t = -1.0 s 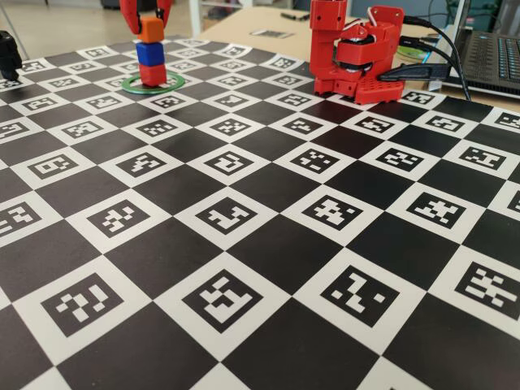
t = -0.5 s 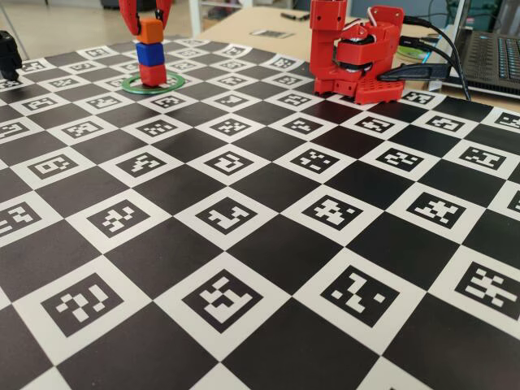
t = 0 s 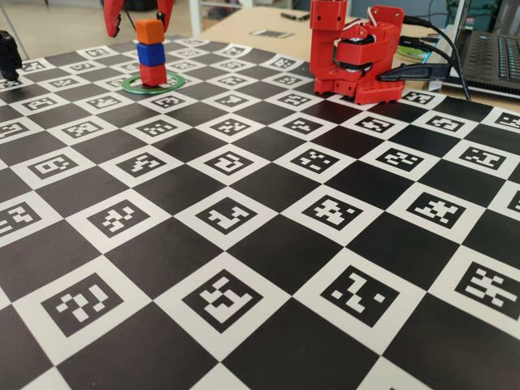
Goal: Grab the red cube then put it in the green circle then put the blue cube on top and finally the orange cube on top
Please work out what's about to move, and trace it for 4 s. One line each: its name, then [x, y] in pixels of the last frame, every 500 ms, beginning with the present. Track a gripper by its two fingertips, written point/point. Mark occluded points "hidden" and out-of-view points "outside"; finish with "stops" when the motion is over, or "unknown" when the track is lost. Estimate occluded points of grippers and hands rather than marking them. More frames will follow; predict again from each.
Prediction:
red robot gripper: [112, 37]/[162, 32] [115, 18]/[171, 16] outside [153, 41]/[179, 42] [216, 89]/[218, 88] [239, 100]/[237, 99] [256, 105]/[253, 104] [273, 109]/[268, 109] [286, 113]/[280, 113]

